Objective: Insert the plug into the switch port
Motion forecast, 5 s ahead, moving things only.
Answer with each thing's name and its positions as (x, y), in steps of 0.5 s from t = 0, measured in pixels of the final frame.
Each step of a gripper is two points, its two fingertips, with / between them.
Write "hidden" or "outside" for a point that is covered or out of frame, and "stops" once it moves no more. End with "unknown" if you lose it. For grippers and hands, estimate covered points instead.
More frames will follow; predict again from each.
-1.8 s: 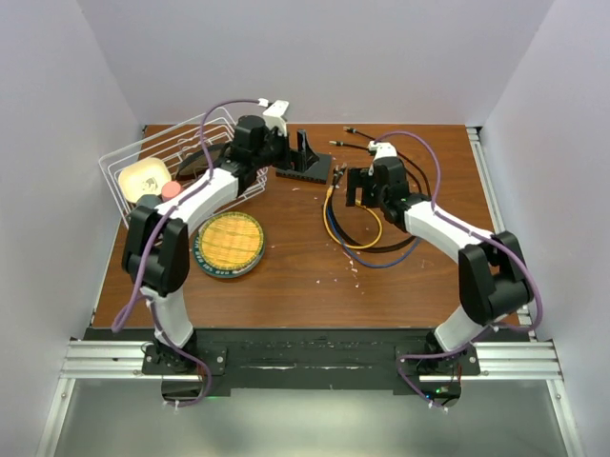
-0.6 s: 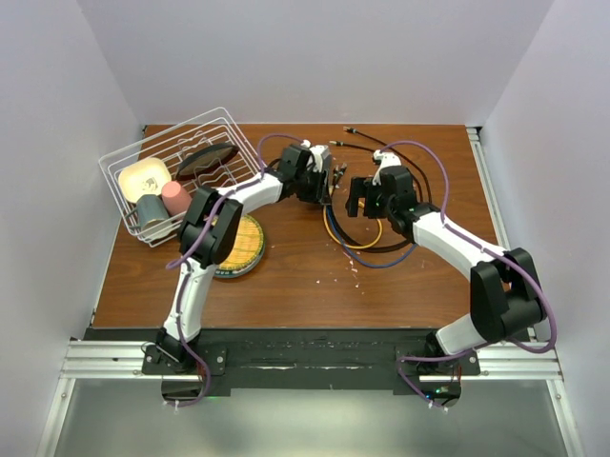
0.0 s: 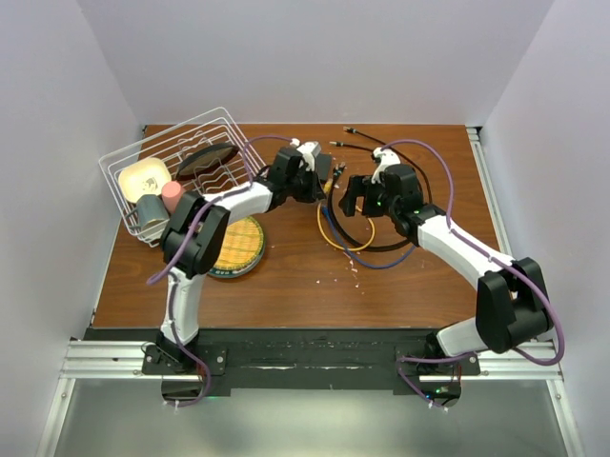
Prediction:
yellow ethernet cable: (344, 226) (341, 223) (342, 219) (344, 220) (350, 223) (358, 225) (362, 227) (363, 228) (352, 224) (344, 222) (347, 224)
robot's left gripper: (324, 196)/(324, 196) (322, 187)/(322, 187) (327, 182)/(327, 182) (330, 178)/(330, 178) (318, 172)/(335, 173) (330, 160)/(344, 161) (349, 171)/(357, 174) (346, 171)/(349, 172) (337, 170)/(340, 171) (333, 166)/(336, 167) (338, 161)/(340, 162)
robot's right gripper: (340, 204)/(367, 201) (324, 188)/(339, 189) (322, 195)/(333, 195) (321, 200)/(323, 200) (326, 206)/(326, 206) (333, 209)/(333, 209) (337, 209)/(337, 209) (338, 209)/(338, 209) (335, 208)/(346, 205) (334, 196)/(351, 189) (330, 183)/(341, 177)

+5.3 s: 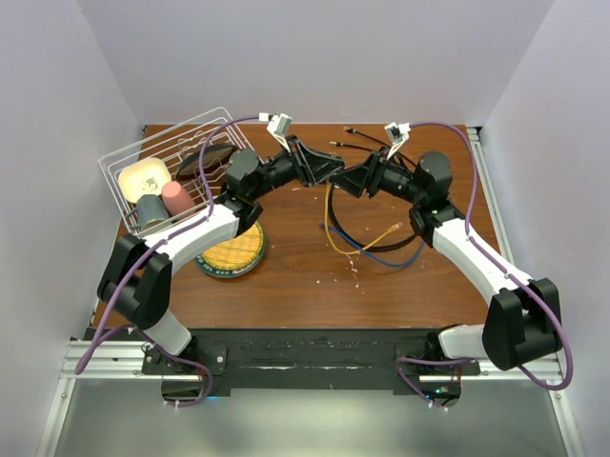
yellow ethernet cable: (350, 227) (352, 227) (350, 228) (352, 226) (367, 199) (383, 162) (395, 136) (402, 131) (401, 177) (396, 218) (391, 227)
blue ethernet cable: (375, 251) (375, 251) (375, 251) (376, 252) (377, 236) (376, 217) (371, 214) (360, 221) (352, 245) (363, 251) (356, 248)
robot's left gripper: (340, 159)/(342, 160) (342, 158)/(343, 159) (343, 158)/(344, 159) (331, 151)/(346, 159) (297, 141)/(324, 146) (285, 158)/(314, 160) (282, 174)/(312, 178) (275, 155)/(306, 158) (285, 144)/(314, 147) (286, 145)/(312, 147) (282, 148)/(304, 149)
robot's right gripper: (330, 178)/(338, 173) (330, 175)/(334, 172) (328, 175)/(329, 174) (331, 178)/(331, 178) (350, 144)/(350, 144) (453, 89)/(453, 89) (427, 69)/(427, 69) (417, 41)/(417, 41) (422, 94)/(422, 94) (415, 146)/(415, 146) (411, 161)/(411, 161)

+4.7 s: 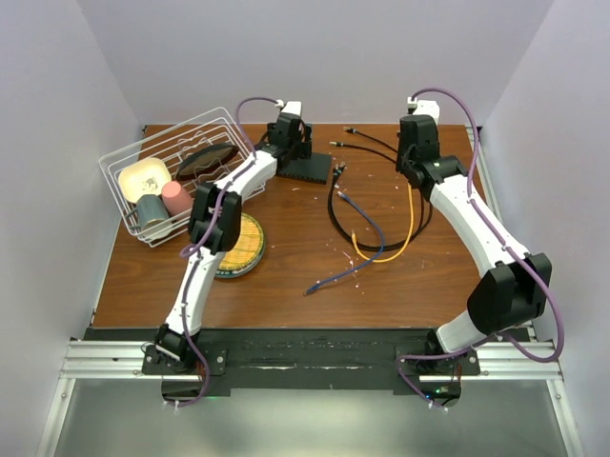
black network switch: (304, 167) (304, 167) (304, 167) (304, 167) (308, 168) (322, 180) (336, 193) stops
blue ethernet cable: (356, 248) (355, 248) (353, 248) (352, 248) (351, 248) (357, 248) (361, 246) (358, 242) (359, 239) (354, 236) (357, 195)
pair of black cables: (380, 194) (380, 194) (380, 194) (380, 194) (381, 194) (393, 200) (408, 206) stops
robot's left gripper: (281, 148)/(305, 149) (281, 151)/(303, 152) (290, 152)/(308, 152) (284, 154)/(307, 155) (274, 152)/(296, 152) (295, 170)/(311, 170) (306, 202)/(325, 204) (329, 203)/(345, 214) (335, 233)/(347, 246) (339, 257)/(339, 258) (354, 217)/(354, 217)

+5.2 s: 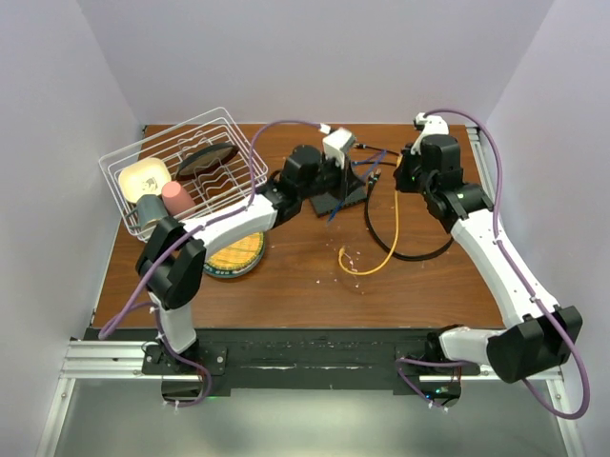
yellow ethernet cable: (379, 234) (374, 239) (373, 242) (366, 257) (349, 269) (342, 269) (336, 263) (322, 258) (328, 253) (326, 253) (320, 254)
blue ethernet cable: (358, 178) (387, 168) (393, 195) stops
robot's left gripper: (363, 181)/(363, 181) (393, 178)/(397, 180) (363, 177)/(386, 188) (315, 165)/(338, 174) (332, 168)/(346, 177) (345, 185)/(357, 194) (353, 192)/(354, 193) (337, 187)/(337, 187) (339, 183)/(339, 183) (339, 183)/(339, 183) (330, 170)/(337, 179)
robot's right gripper: (397, 173)/(397, 173) (397, 173)/(397, 173) (393, 177)/(393, 177) (376, 201)/(376, 201) (354, 211)/(354, 211) (349, 211)/(349, 210) (343, 210)/(356, 207) (342, 202)/(355, 198) (335, 201)/(342, 198) (335, 202)/(335, 202) (339, 208)/(339, 208)

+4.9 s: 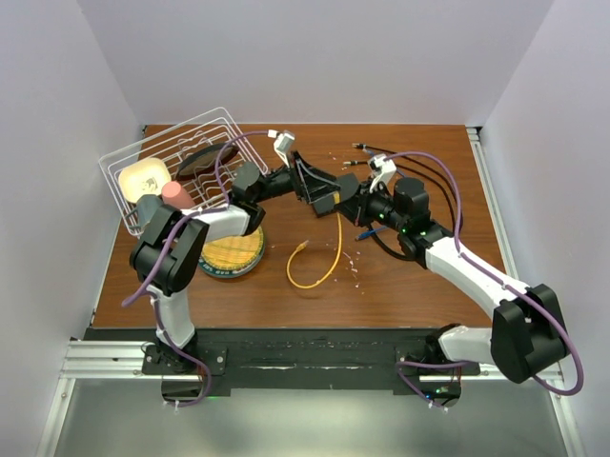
black network switch: (337, 194) (337, 194) (336, 194) (335, 194) (334, 194) (334, 193) (333, 193) (332, 194) (331, 194) (328, 197) (326, 200)
yellow ethernet cable: (319, 253) (321, 256) (317, 262) (314, 264) (312, 262) stops
robot's left gripper: (334, 177)/(339, 185) (326, 153)/(339, 160) (323, 173)/(337, 178) (328, 177)/(341, 184) (328, 179)/(340, 185) (328, 180)/(339, 187) (328, 181)/(338, 187) (327, 183)/(337, 189) (326, 184)/(336, 190) (326, 187)/(335, 193) (323, 190)/(332, 196)
robot's right gripper: (336, 206)/(336, 206) (340, 216)/(340, 216) (337, 228)/(337, 228) (334, 231)/(334, 231) stops

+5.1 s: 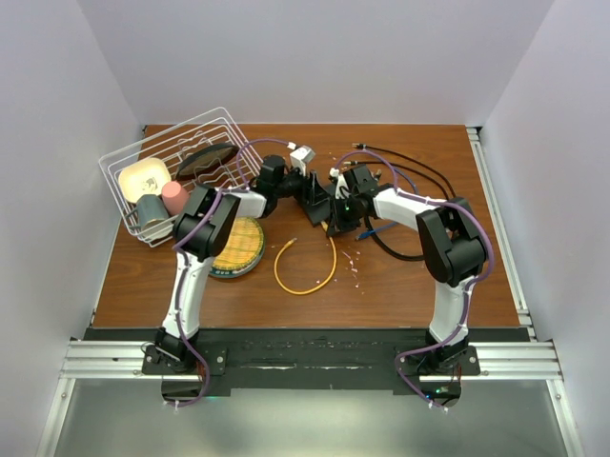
black network switch: (325, 201) (323, 203) (322, 204) (322, 204) (322, 204) (322, 204) (320, 209) (320, 211) (320, 213) hidden hidden
yellow ethernet cable: (309, 264) (307, 266) (305, 267) (305, 267) (306, 267) (306, 267) (308, 269) (326, 276) (335, 279) stops
robot's left gripper: (322, 192)/(330, 197) (320, 194)/(328, 199) (319, 195)/(327, 200) (321, 195)/(329, 201) (320, 196)/(329, 202) (321, 195)/(329, 201) (314, 201)/(326, 205) (302, 205)/(319, 207) (312, 202)/(330, 211) (345, 219)/(356, 229) (357, 229)/(367, 238)
robot's right gripper: (329, 233)/(329, 233) (328, 235)/(328, 235) (325, 235)/(325, 235) (325, 235)/(325, 235) (327, 234)/(327, 234) (327, 234)/(327, 234) (327, 238)/(328, 238) (325, 203)/(339, 200) (345, 190)/(366, 187) (360, 196)/(383, 193) (363, 202)/(386, 198)

